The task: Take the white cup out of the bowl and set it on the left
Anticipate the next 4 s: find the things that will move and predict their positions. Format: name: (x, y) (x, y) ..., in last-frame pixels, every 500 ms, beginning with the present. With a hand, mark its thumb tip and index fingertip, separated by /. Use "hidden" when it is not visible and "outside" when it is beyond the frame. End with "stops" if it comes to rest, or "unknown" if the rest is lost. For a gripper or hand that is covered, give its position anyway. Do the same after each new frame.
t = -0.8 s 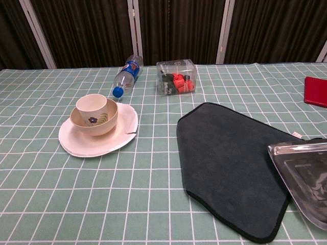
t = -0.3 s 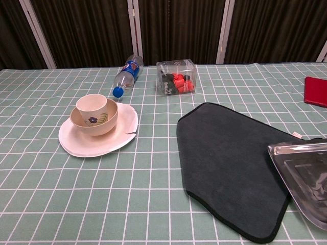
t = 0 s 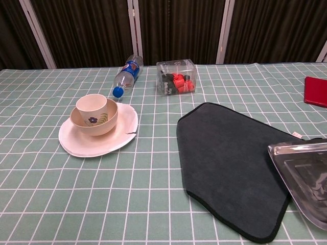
white cup with flower print: (94, 111) (94, 111) (94, 111) (94, 106) (91, 99) (65, 86) (12, 104) (12, 117) (12, 118)
five-fingered robot hand: outside (9, 104)/(15, 81) (62, 107)/(66, 94) (75, 110)/(78, 102) (82, 109)/(83, 104) (56, 98)/(56, 93) (1, 113)/(1, 108) (2, 124)/(11, 104) outside

